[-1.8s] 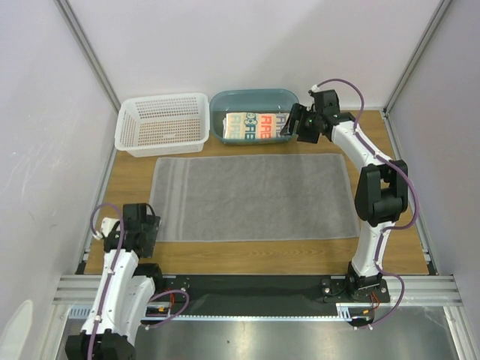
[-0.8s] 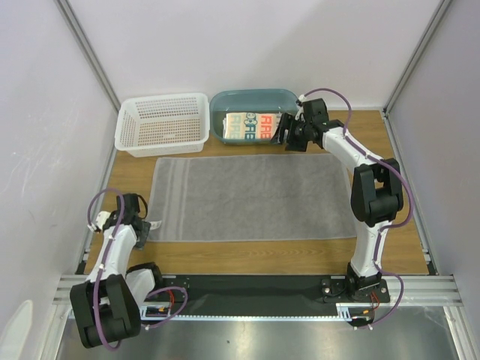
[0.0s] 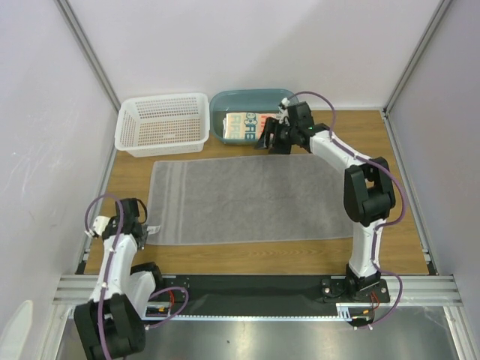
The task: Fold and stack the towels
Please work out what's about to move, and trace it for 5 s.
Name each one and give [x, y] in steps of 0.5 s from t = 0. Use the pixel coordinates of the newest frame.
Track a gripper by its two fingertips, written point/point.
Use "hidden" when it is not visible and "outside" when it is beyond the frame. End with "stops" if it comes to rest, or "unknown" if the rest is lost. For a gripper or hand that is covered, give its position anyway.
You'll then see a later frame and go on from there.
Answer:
robot's left gripper: [140, 241]/[140, 241] [142, 248]/[142, 248] [148, 244]/[148, 244] [146, 249]/[146, 249] [146, 249]/[146, 249] [146, 248]/[146, 248] [146, 245]/[146, 245] [146, 245]/[146, 245] [146, 244]/[146, 244] [145, 244]/[145, 244] [130, 218]/[130, 218]
robot's right gripper: [255, 148]/[268, 152] [178, 159]/[192, 157] [162, 186]/[176, 184] [183, 197]/[197, 194] [194, 201]/[208, 198] [176, 167]/[191, 163] [184, 181]/[199, 173] [182, 169]/[196, 164] [184, 173]/[194, 169] [188, 172]/[188, 172] [167, 151]/[167, 151]

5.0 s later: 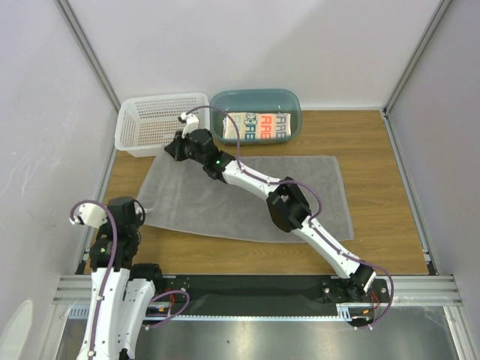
grey towel: [246, 196] [247, 192] [247, 188] [253, 188] [269, 191] [280, 192] [283, 193] [284, 195] [286, 196] [287, 199] [287, 200]
robot's left gripper: [128, 217]/[128, 217] [120, 209]/[120, 209] [141, 190]/[141, 190] [180, 179]/[180, 179] [237, 189]/[237, 189] [281, 204]/[281, 204] [299, 207]/[299, 207] [304, 206]/[304, 206] [322, 220]/[322, 220] [338, 232]/[338, 232] [339, 240]/[339, 240]
robot's right gripper: [166, 149]/[166, 149] [159, 131]/[159, 131] [181, 106]/[181, 106] [209, 95]/[209, 95] [239, 99]/[239, 99] [272, 112]/[272, 112] [292, 115]/[292, 115] [298, 115]/[298, 115] [312, 134]/[312, 134] [325, 155]/[325, 155] [327, 153]/[327, 153]

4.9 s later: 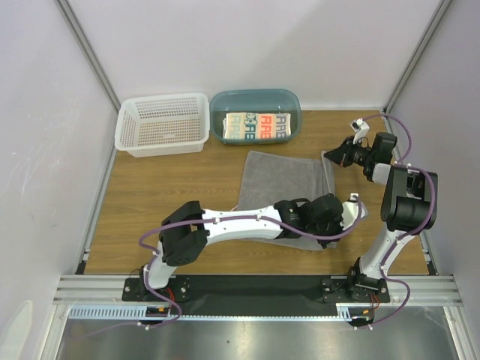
grey towel: [287, 200] [287, 199] [285, 195] [266, 194] [244, 197] [247, 200] [259, 200] [270, 199] [279, 197] [281, 197] [284, 198]
robot's left gripper: [339, 240]/[339, 240] [337, 238]/[337, 238] [288, 196]/[288, 196] [205, 198]/[205, 198] [150, 204]/[150, 204] [163, 200]/[163, 200] [217, 210]/[217, 210] [260, 220]/[260, 220] [295, 219]/[295, 219] [304, 220]/[304, 220] [311, 220]/[311, 220]
robot's right gripper: [326, 153]/[326, 153] [331, 153]/[331, 153] [295, 126]/[295, 126] [217, 117]/[217, 117] [172, 128]/[172, 128] [176, 124]/[176, 124] [220, 129]/[220, 129] [268, 139]/[268, 139] [290, 137]/[290, 137] [296, 137]/[296, 137] [303, 138]/[303, 138]

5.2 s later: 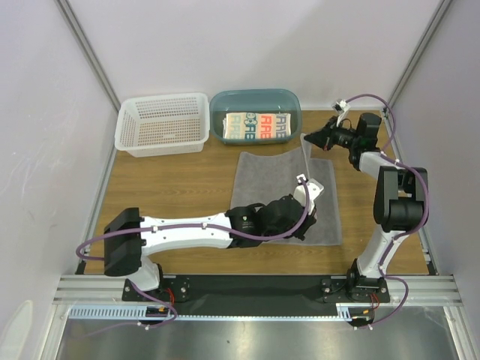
grey towel: [285, 198] [287, 199] [289, 200] [290, 201] [290, 202] [290, 202] [290, 201] [277, 204] [269, 203] [264, 201] [263, 201]
robot's left gripper: [315, 220]/[315, 220] [324, 229]/[324, 229] [332, 229]/[344, 248] [273, 189]/[294, 198] [240, 196]/[257, 197] [247, 211]/[247, 211] [280, 219]/[280, 219] [249, 213]/[249, 213] [228, 202]/[228, 202] [235, 184]/[235, 184] [217, 186]/[237, 187]
robot's right gripper: [306, 136]/[306, 136] [319, 144]/[319, 144] [322, 144]/[330, 141] [333, 136]/[350, 143] [335, 179]/[353, 191] [335, 191]/[336, 191] [325, 178]/[325, 178] [315, 194]/[315, 194] [297, 220]/[297, 220] [288, 229]/[288, 229] [279, 194]/[300, 202]

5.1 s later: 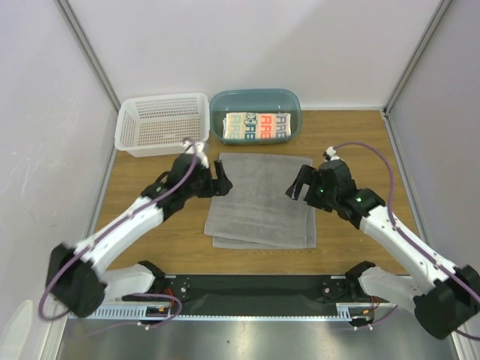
grey towel: [263, 201] [263, 201] [263, 201] [263, 201] [263, 201] [263, 201] [263, 201] [263, 201] [264, 197] [265, 194] [266, 188]
robot's left gripper: [210, 187]/[231, 186] [199, 230]/[213, 221] [202, 234]/[212, 227] [206, 230]/[207, 229] [206, 230]/[206, 230] [205, 231]/[205, 231] [205, 231]/[205, 231] [205, 220]/[205, 220] [207, 202]/[207, 202] [216, 163]/[216, 163] [216, 149]/[216, 149]
robot's right gripper: [288, 193]/[310, 201] [306, 217]/[325, 230] [303, 225]/[319, 236] [300, 231]/[314, 240] [299, 240]/[310, 247] [299, 241]/[307, 245] [301, 243]/[304, 245] [301, 228]/[301, 228] [317, 192]/[317, 192] [325, 153]/[325, 153] [328, 131]/[328, 131]

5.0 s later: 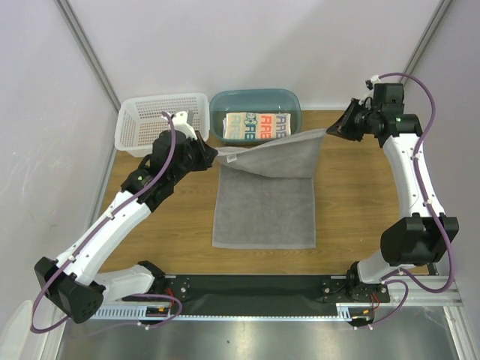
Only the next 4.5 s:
grey towel: [266, 187] [267, 187] [265, 198] [265, 202] [266, 207] [265, 210] stops
robot's left gripper: [215, 151]/[215, 151] [213, 152]/[213, 152] [209, 184]/[209, 184] [213, 225]/[213, 225] [212, 246]/[212, 246] [210, 250]/[212, 250] [204, 196]/[229, 194] [208, 175]/[229, 170] [211, 165]/[227, 160] [217, 162]/[229, 158]
robot's right gripper: [329, 131]/[329, 131] [329, 125]/[329, 125] [328, 174]/[328, 174] [326, 220]/[326, 220] [323, 248]/[323, 248] [319, 251]/[325, 255] [311, 193]/[327, 204] [310, 164]/[326, 175] [309, 157]/[320, 165] [308, 160]/[314, 165]

